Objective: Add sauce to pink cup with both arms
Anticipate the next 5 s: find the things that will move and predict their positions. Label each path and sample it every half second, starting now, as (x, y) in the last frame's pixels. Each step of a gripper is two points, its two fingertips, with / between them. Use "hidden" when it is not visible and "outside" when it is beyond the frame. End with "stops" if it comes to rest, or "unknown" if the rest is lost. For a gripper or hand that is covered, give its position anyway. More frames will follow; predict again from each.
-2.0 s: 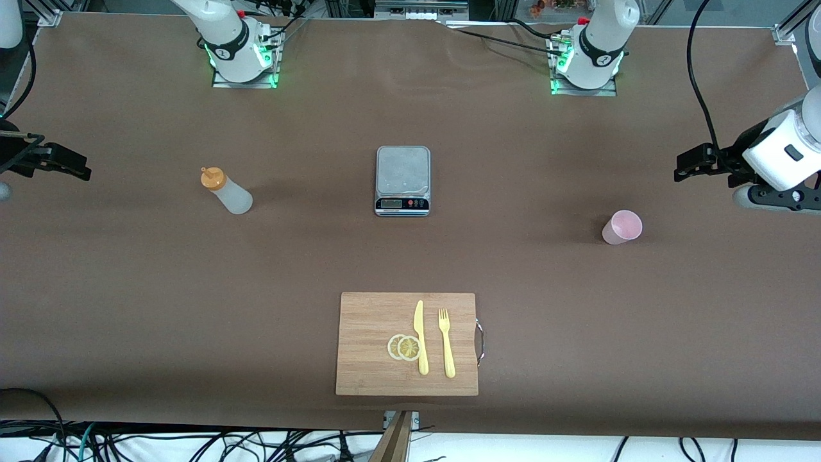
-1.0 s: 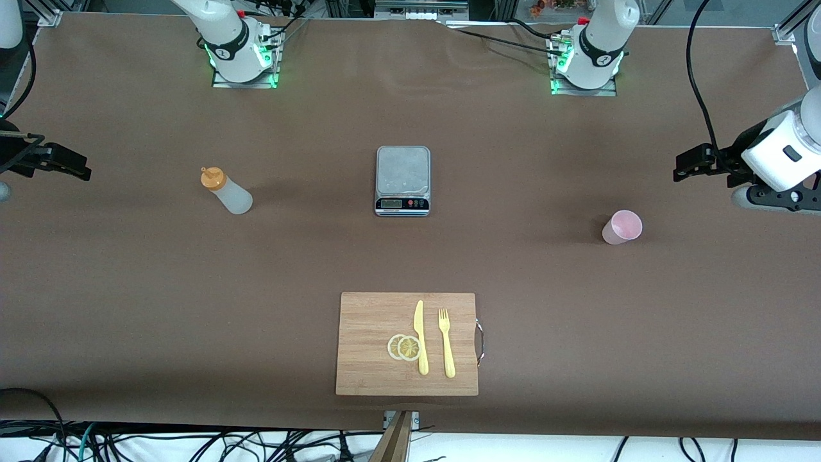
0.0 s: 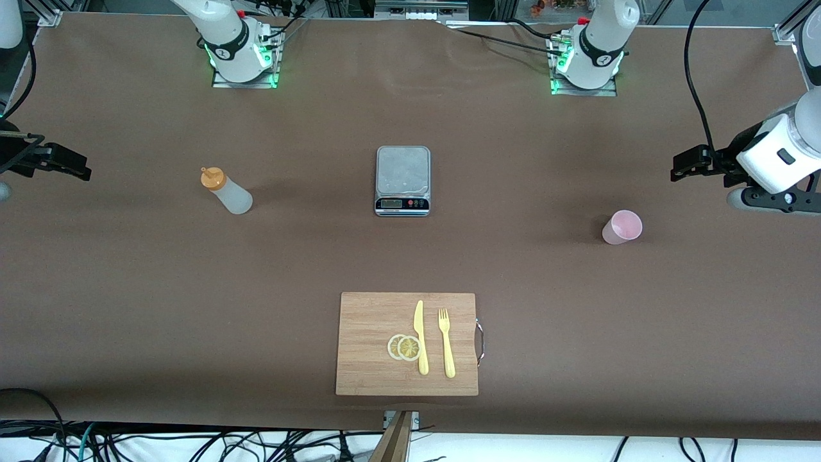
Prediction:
robot's left gripper: (674, 176)/(722, 180) (674, 176)/(722, 180) (674, 176)/(722, 180) (672, 176)/(720, 180) (658, 190)/(702, 193) (652, 213)/(693, 215) (638, 220)/(675, 222) (631, 225)/(664, 226) (627, 226)/(652, 227) (634, 227)/(637, 227) (630, 230)/(632, 230)

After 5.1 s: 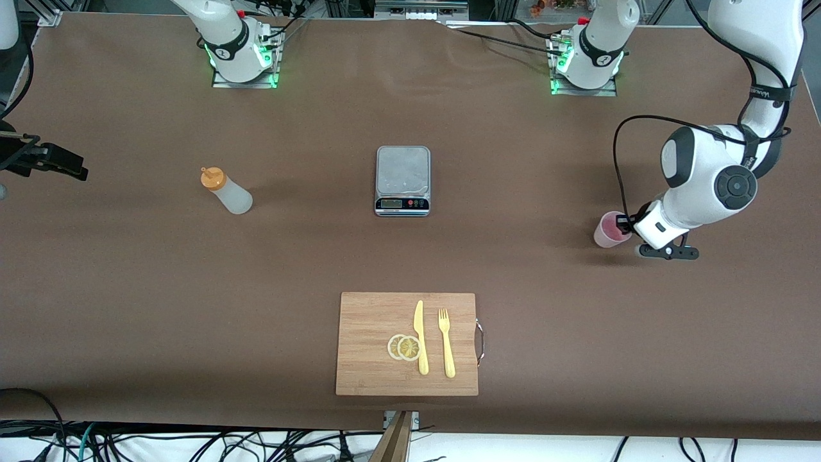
pink cup: (612, 230) (531, 202) (450, 175) (401, 161) (397, 165) stops
robot's left gripper: (623, 230)/(624, 230) (555, 218)/(557, 218) (457, 176)/(458, 176) (412, 159)/(414, 159) (407, 164)/(408, 164) (410, 169)/(411, 168) (402, 169)/(420, 167) (397, 160)/(432, 157) (432, 168)/(469, 163) (548, 174)/(589, 173) (633, 183)/(678, 188)
robot's right gripper: (30, 172)/(83, 176) (27, 171)/(79, 176) (28, 173)/(80, 177) (35, 176)/(86, 180) (43, 180)/(93, 184) (45, 176)/(95, 180) (48, 174)/(97, 176) (60, 178)/(107, 168) (82, 195)/(109, 164) (116, 203)/(122, 165) (152, 203)/(151, 167)

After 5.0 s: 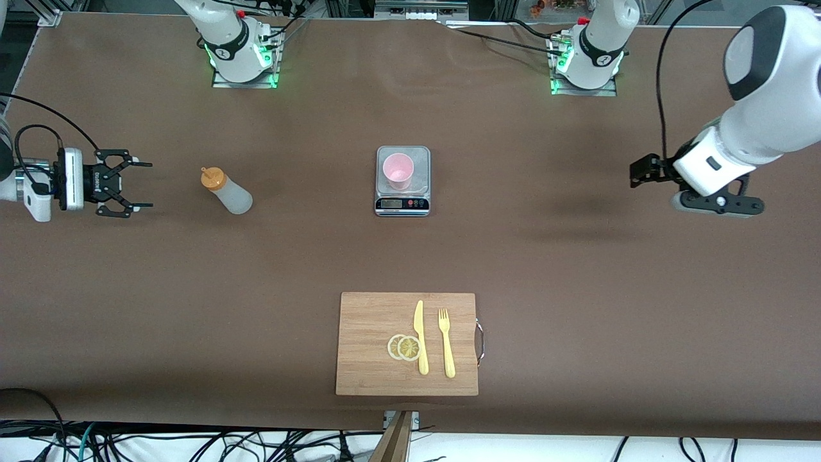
sauce bottle with orange cap: (228, 191) (228, 191) (228, 191) (228, 191) (228, 191) (230, 191) (231, 191) (236, 210) (258, 223) (295, 227) (313, 221)
robot's left gripper: (632, 182)/(676, 187) (648, 184)/(694, 189) (655, 186)/(702, 191) (656, 187)/(705, 192) (660, 198)/(709, 202) stops
robot's right gripper: (152, 203)/(151, 167) (177, 202)/(176, 168) (199, 204)/(199, 171) (216, 209)/(216, 177) (232, 208)/(231, 176) (247, 202)/(244, 173) (251, 198)/(250, 185) (257, 215)/(256, 204) (274, 237)/(273, 225) (310, 243)/(309, 232) (327, 237)/(325, 225)

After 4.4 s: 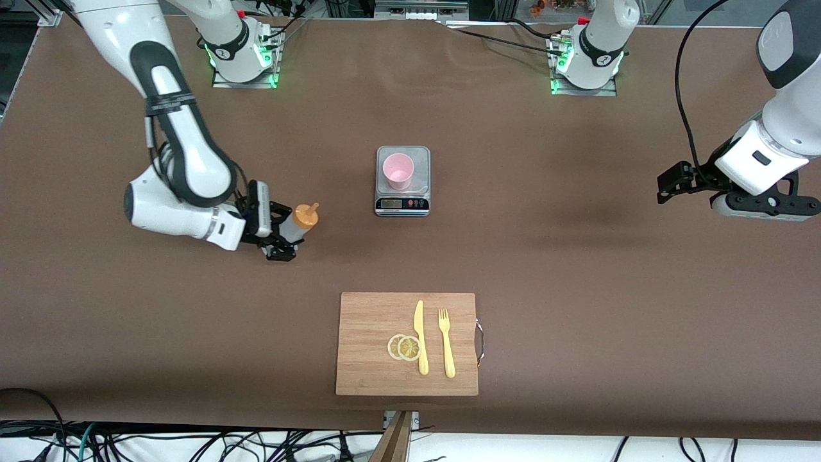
sauce bottle with orange cap: (293, 228) (310, 222) (327, 216) (338, 209) (340, 198) (345, 187) (350, 183) stops
robot's right gripper: (306, 242)/(305, 231) (324, 239)/(322, 228) (338, 229)/(336, 217) (351, 218)/(348, 207) (342, 212)/(338, 202) (346, 198)/(342, 187) (344, 196)/(341, 185) stops

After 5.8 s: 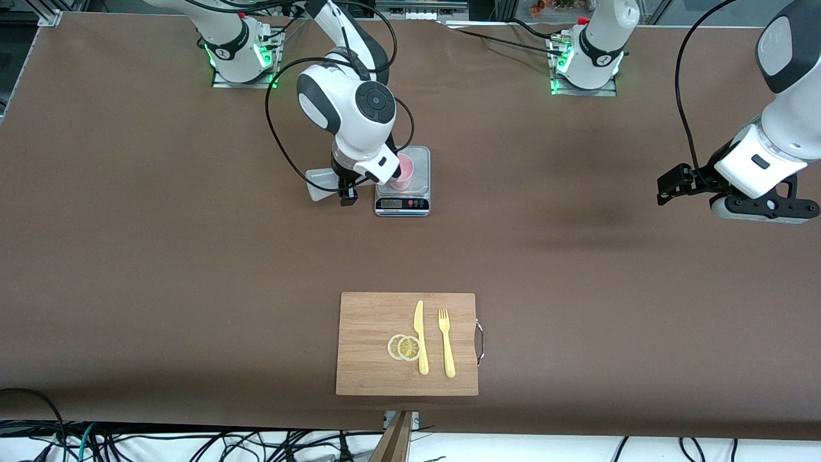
sauce bottle with orange cap: (350, 178) (353, 177) (357, 177) (359, 176) (344, 186) (327, 205) (310, 214) (282, 221) (248, 224) (226, 215) (219, 208)
robot's right gripper: (339, 193)/(337, 182) (341, 192)/(339, 181) (346, 190)/(344, 179) (352, 190)/(349, 178) (339, 199)/(337, 187) (328, 213)/(326, 201) (313, 227)/(311, 214) (294, 237)/(292, 225) (265, 233)/(263, 221) (248, 218)/(246, 206) (242, 207)/(239, 196)

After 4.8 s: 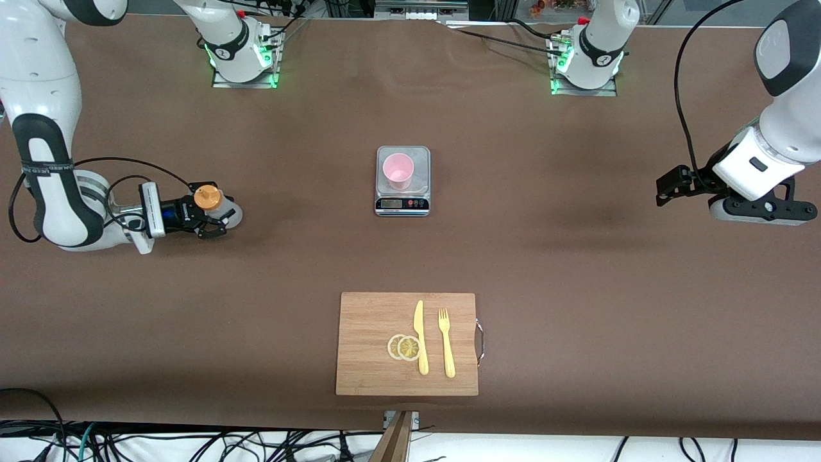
robot's right gripper: (241, 209)/(238, 198) (246, 205)/(243, 194) (249, 204)/(246, 193) (248, 203)/(246, 193) (249, 205)/(246, 192) (245, 216)/(237, 184) (228, 221)/(223, 188) (190, 226)/(187, 193) (154, 243)/(151, 207) (148, 259)/(145, 222) (157, 263)/(156, 228)

